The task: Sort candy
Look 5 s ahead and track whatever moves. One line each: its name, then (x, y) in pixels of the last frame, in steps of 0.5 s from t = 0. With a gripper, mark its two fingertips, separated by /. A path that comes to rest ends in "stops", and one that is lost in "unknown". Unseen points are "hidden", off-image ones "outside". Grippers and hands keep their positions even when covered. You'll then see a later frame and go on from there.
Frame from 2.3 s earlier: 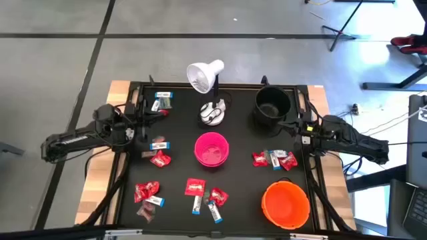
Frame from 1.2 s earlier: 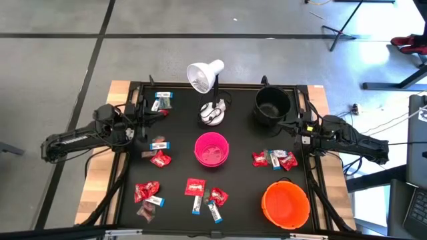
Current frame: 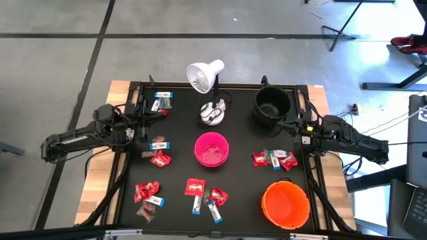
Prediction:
red candy packet: (260, 159) (260, 159) (260, 159) (260, 159) (260, 159) (260, 159) (260, 159) (259, 159) (262, 160) (274, 166) (279, 172)
right gripper: (278, 124)/(278, 122) (271, 121)/(271, 119) (265, 118)/(265, 116) (256, 119)/(257, 115) (251, 125)/(252, 115) (255, 148)/(253, 135) (260, 164)/(257, 151) (260, 162)/(258, 155) (264, 161)/(263, 158) (277, 166)/(275, 164) (282, 171)/(280, 169)

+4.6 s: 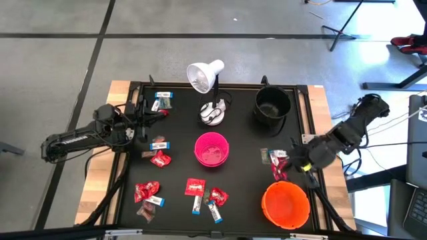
red candy packet: (278, 171) (279, 173) (281, 175) (289, 188) (297, 195) (296, 197) (285, 197) (280, 196) (277, 196) (280, 201) (281, 203)
right gripper: (281, 170)/(279, 168) (282, 172)/(280, 170) (283, 174)/(281, 172) (291, 188)/(289, 186) (299, 194)/(296, 193) (298, 196)/(295, 195) (286, 197)/(283, 195) (281, 196)/(279, 194) (279, 196)/(276, 194) (282, 201)/(280, 199) (283, 203)/(280, 201)

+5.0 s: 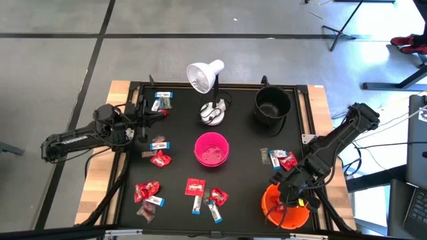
right gripper: (283, 203)/(280, 201) (283, 203)/(280, 201) (287, 205)/(276, 199) (288, 205)/(275, 198) (289, 194)/(276, 186) (269, 173)/(262, 161) (265, 162)/(261, 149) (268, 161)/(265, 149) (270, 163)/(266, 151) (276, 161)/(273, 150) (281, 160)/(278, 149)

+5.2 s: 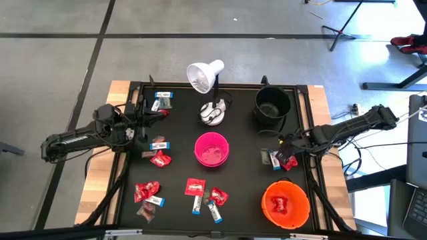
right gripper: (281, 160)/(278, 149) (280, 159)/(278, 149) (279, 156)/(278, 150) (278, 154)/(278, 151) stops

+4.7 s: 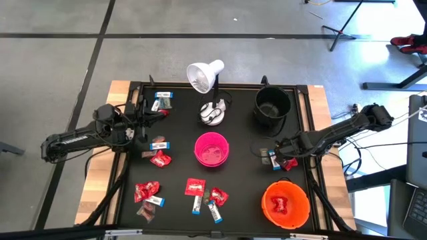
blue and white candy bar: (278, 152) (277, 148) (280, 115) (274, 108) (266, 110) stops
brown candy in clear wrapper: (265, 156) (265, 156) (265, 156) (265, 156) (265, 156) (265, 156) (265, 156) (265, 156) (265, 156) (257, 154) (242, 149)
right gripper: (279, 154)/(278, 151) (278, 149)/(277, 147) (280, 118)/(281, 116) (274, 110)/(275, 107) (269, 119)/(270, 109) (268, 132)/(268, 120) (268, 148)/(266, 137) (267, 161)/(264, 150) (266, 160)/(263, 153) (257, 155)/(256, 153) (243, 150)/(242, 147)

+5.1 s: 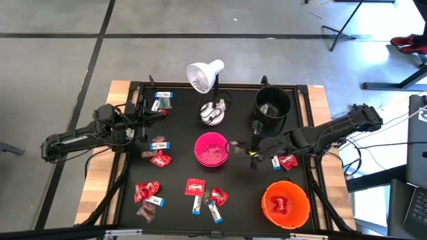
brown candy in clear wrapper: (237, 147) (222, 149) (216, 148) (212, 152) stops
blue and white candy bar: (274, 160) (274, 160) (274, 160) (274, 160) hidden (274, 160) (274, 160) (274, 160) (273, 159) (270, 155) (267, 142)
right gripper: (238, 147)/(237, 145) (221, 149)/(220, 147) (216, 152)/(215, 144) (224, 148)/(222, 137) (252, 153)/(250, 141) (273, 161)/(270, 150) (277, 164)/(274, 154) (276, 164)/(274, 156) (275, 161)/(273, 158) (272, 157)/(270, 155) (269, 145)/(268, 142)

